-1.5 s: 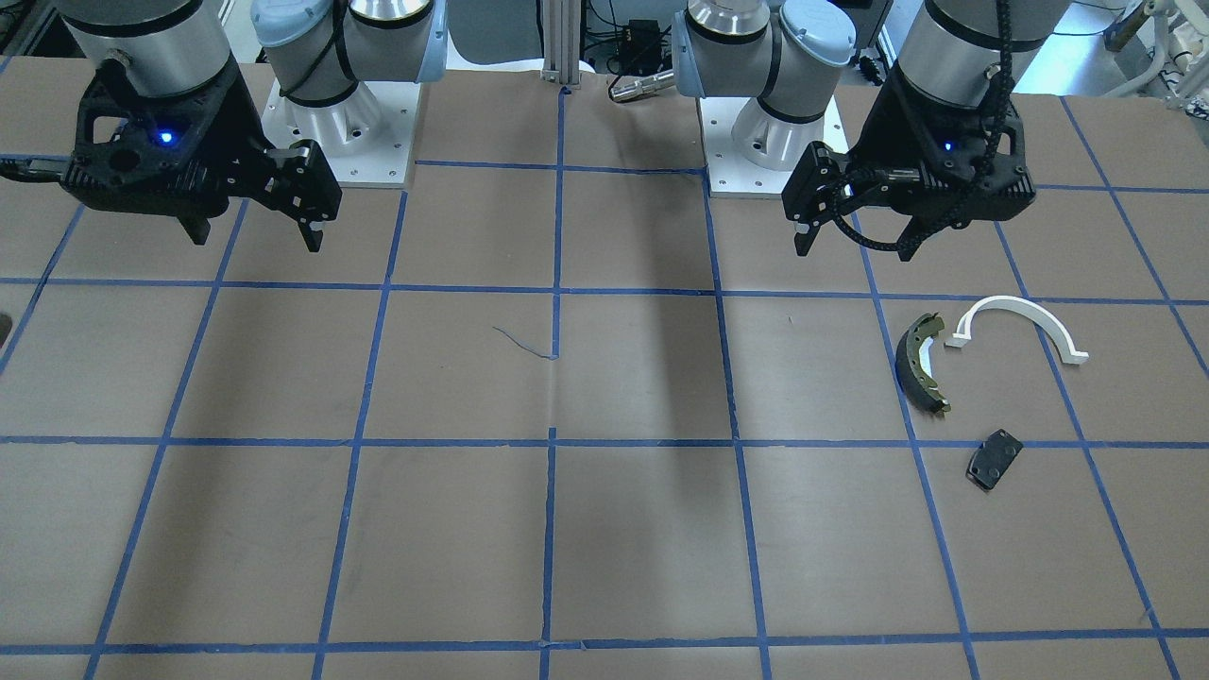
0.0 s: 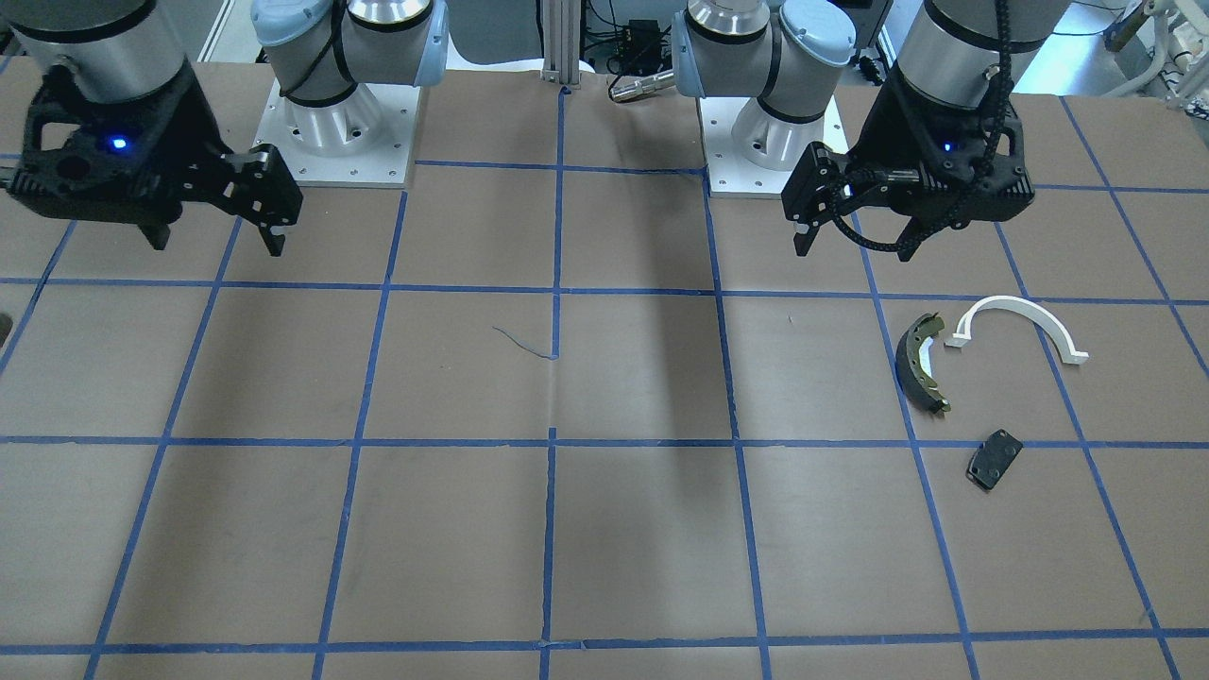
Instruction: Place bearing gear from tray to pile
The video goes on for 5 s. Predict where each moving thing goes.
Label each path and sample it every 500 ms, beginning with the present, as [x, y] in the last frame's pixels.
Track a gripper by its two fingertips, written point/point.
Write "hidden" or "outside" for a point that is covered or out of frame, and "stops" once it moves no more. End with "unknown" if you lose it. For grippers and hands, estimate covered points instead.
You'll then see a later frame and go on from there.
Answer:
robot's right gripper: [240, 251]/[132, 246] [17, 264]/outside outside outside outside outside outside outside outside outside [15, 385]/outside

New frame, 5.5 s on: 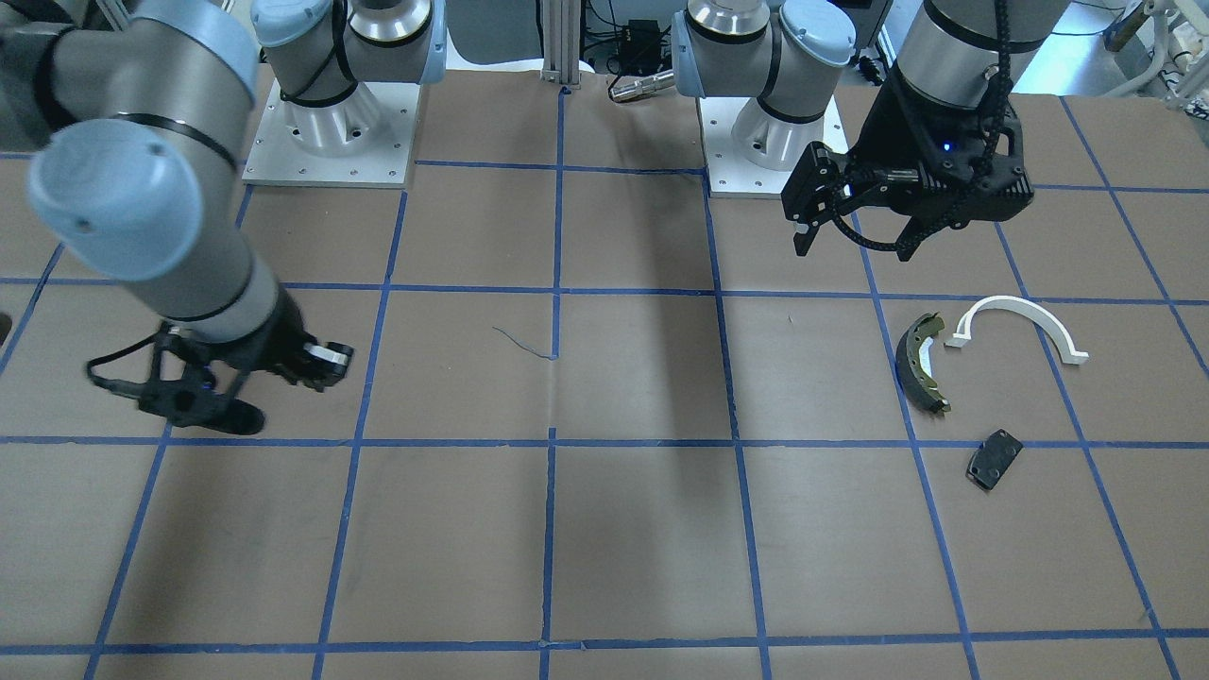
robot's left gripper: [894, 257]/[801, 252] [894, 257]/[802, 251] [894, 256]/[802, 250] [893, 253]/[801, 248] [852, 301]/[764, 301] [732, 403]/[653, 402] [657, 428]/[588, 422] [640, 427]/[577, 419] [628, 435]/[585, 429] [616, 434]/[598, 431] [662, 440]/[644, 437]
robot's right gripper: [309, 381]/[288, 376] [538, 401]/[520, 395] [599, 411]/[582, 405] [597, 425]/[533, 404] [437, 397]/[359, 379] [213, 366]/[126, 361] [23, 370]/outside outside outside outside outside

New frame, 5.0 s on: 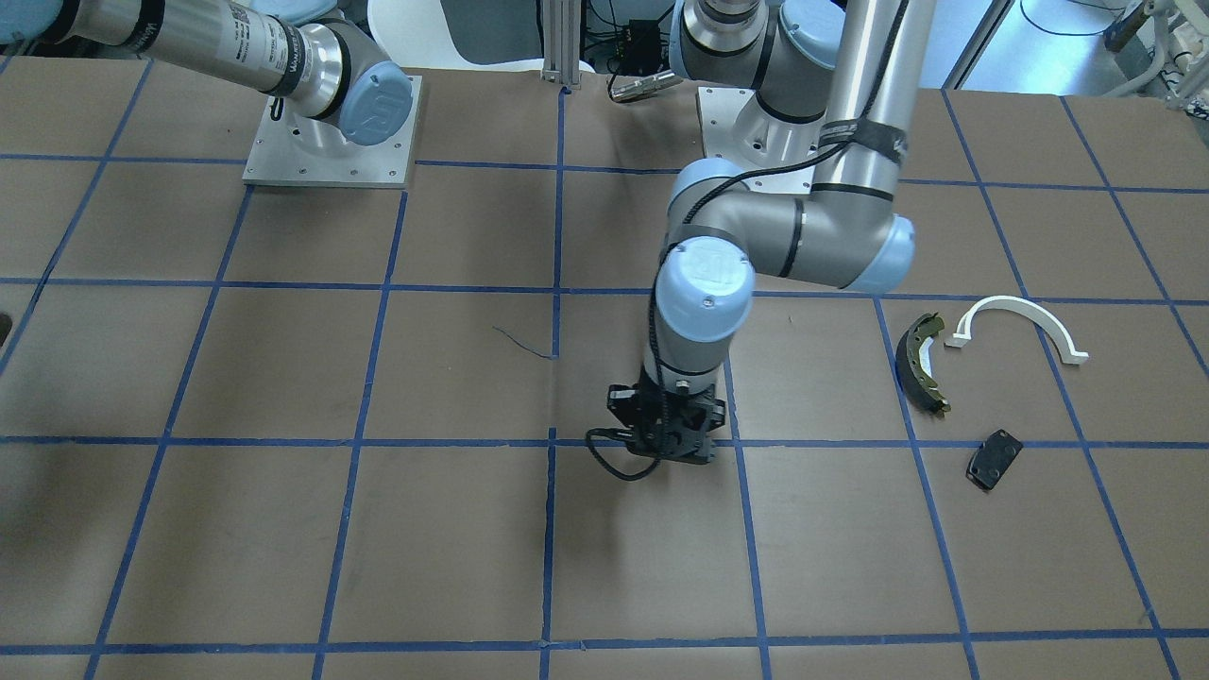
robot's left gripper: [658, 440]/[640, 437] [855, 453]/[836, 450] [1012, 451]/[993, 447] [1042, 457]/[1018, 452] [1073, 457]/[998, 443] [980, 452]/[904, 440] [851, 447]/[779, 443] [786, 436]/[716, 433] [772, 431]/[702, 429] [714, 412]/[645, 414] [634, 404]/[568, 410]
robot's right gripper: outside outside outside outside outside [195, 349]/[173, 345] [426, 367]/[408, 360] [570, 400]/[554, 394] [583, 417]/[534, 401] [452, 421]/[380, 404] [254, 349]/[164, 337]

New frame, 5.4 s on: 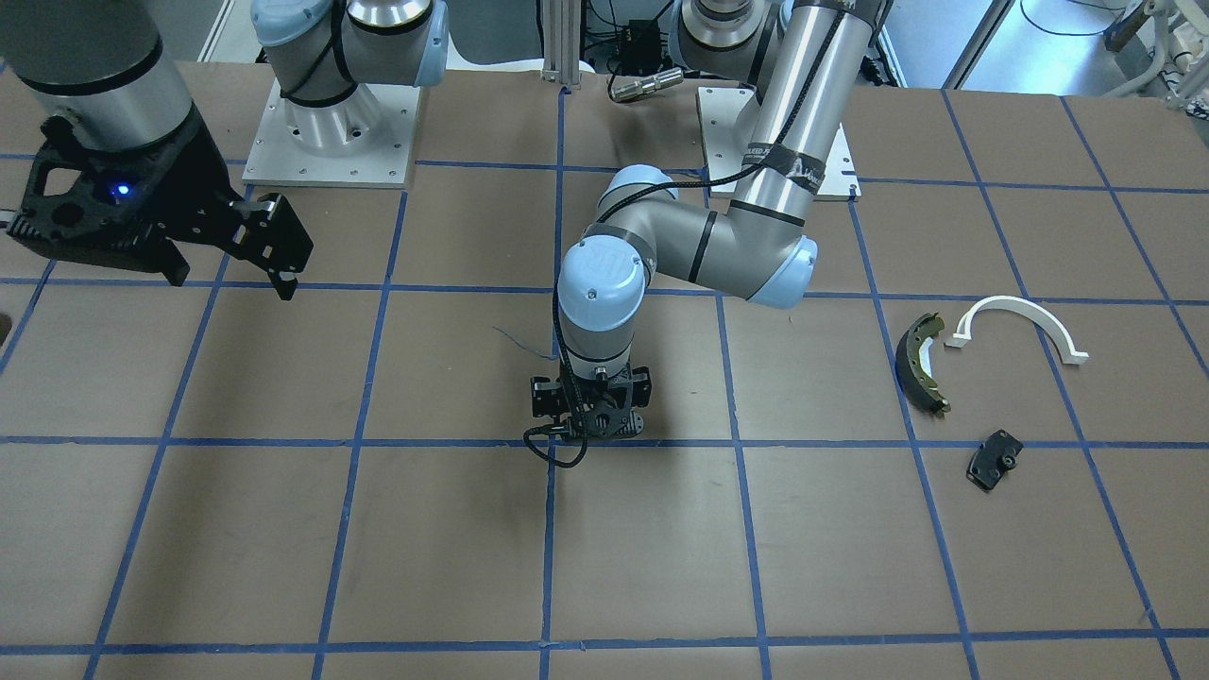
robot's left gripper: [619, 415]/[555, 421] [608, 418]/[566, 422] [598, 423]/[581, 425] [690, 433]/[671, 434] [854, 423]/[835, 422] [981, 399]/[963, 397] [1019, 384]/[1003, 381] [1034, 394]/[1011, 390] [1065, 393]/[1001, 383] [1009, 371]/[934, 368] [903, 290]/[812, 294]
robot's right gripper: [282, 292]/[182, 278] [322, 292]/[227, 271] [332, 291]/[236, 272] [336, 287]/[236, 274] [337, 286]/[238, 274] [338, 286]/[239, 274] [366, 280]/[267, 271] [384, 276]/[285, 268] [386, 278]/[287, 270] [384, 282]/[285, 275] [383, 287]/[284, 280]

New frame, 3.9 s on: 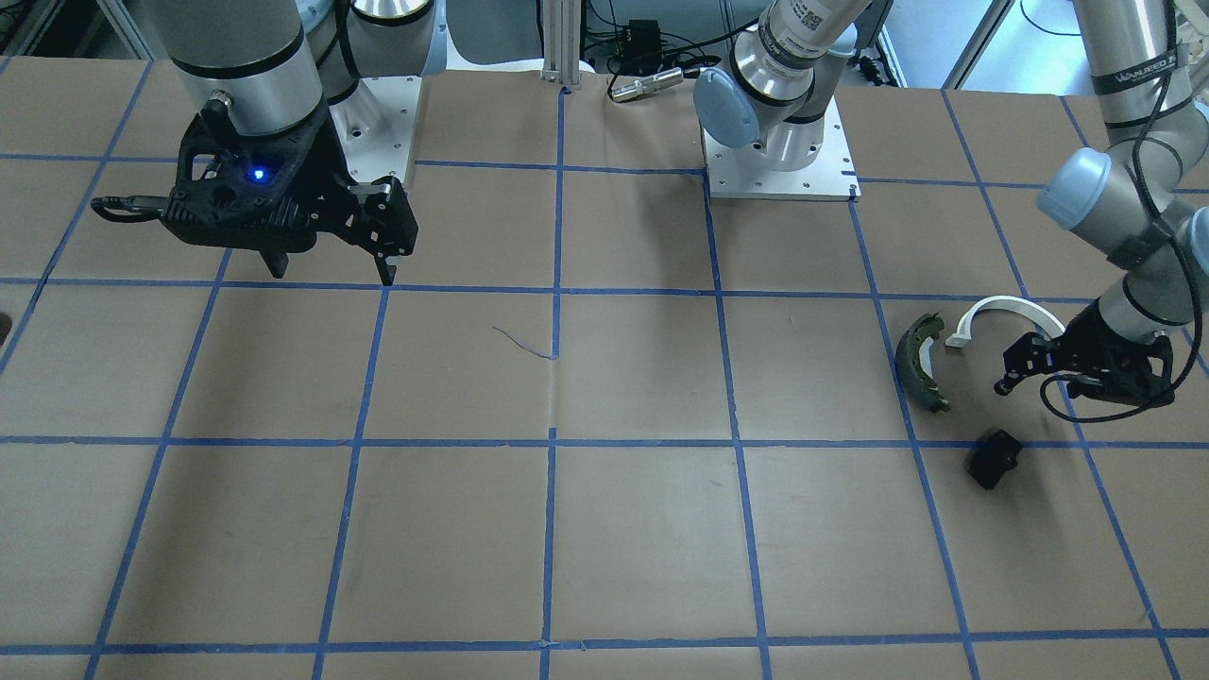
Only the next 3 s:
robot's left gripper: [1061, 395]/[1007, 386] [1031, 380]/[959, 374] [925, 317]/[839, 319] [881, 237]/[786, 239] [876, 257]/[783, 260] [902, 254]/[808, 258] [906, 251]/[814, 255]

